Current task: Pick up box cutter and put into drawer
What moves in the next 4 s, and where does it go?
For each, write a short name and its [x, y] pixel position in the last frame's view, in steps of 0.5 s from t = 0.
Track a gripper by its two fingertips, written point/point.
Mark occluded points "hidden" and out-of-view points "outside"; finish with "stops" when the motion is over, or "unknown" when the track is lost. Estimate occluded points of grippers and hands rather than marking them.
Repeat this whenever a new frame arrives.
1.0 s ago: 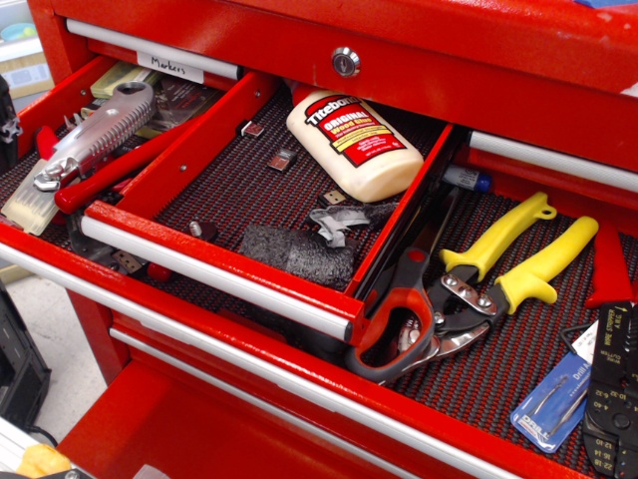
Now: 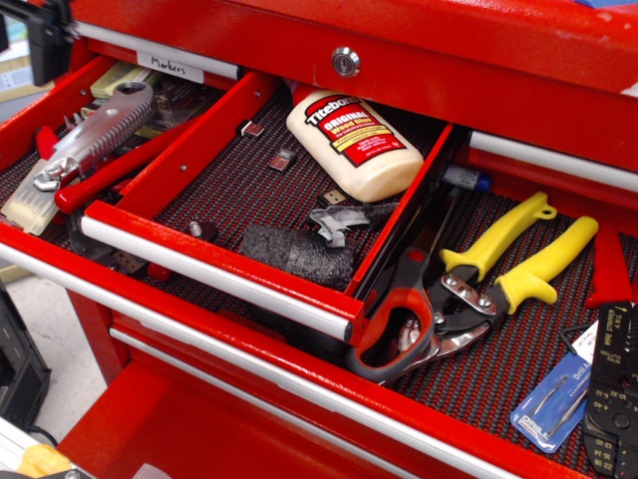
silver box cutter: [98, 135] [98, 135] [98, 135] [95, 138] [91, 138] [87, 73] [118, 90] [203, 99] [294, 187]
black robot gripper: [0, 55]/[43, 85] [29, 83]/[82, 104] [63, 116]/[117, 137] [65, 136]/[114, 156] [70, 146]/[110, 166] [68, 86]/[110, 107] [98, 99]/[145, 125] [168, 120]/[232, 136] [187, 133]/[272, 144]

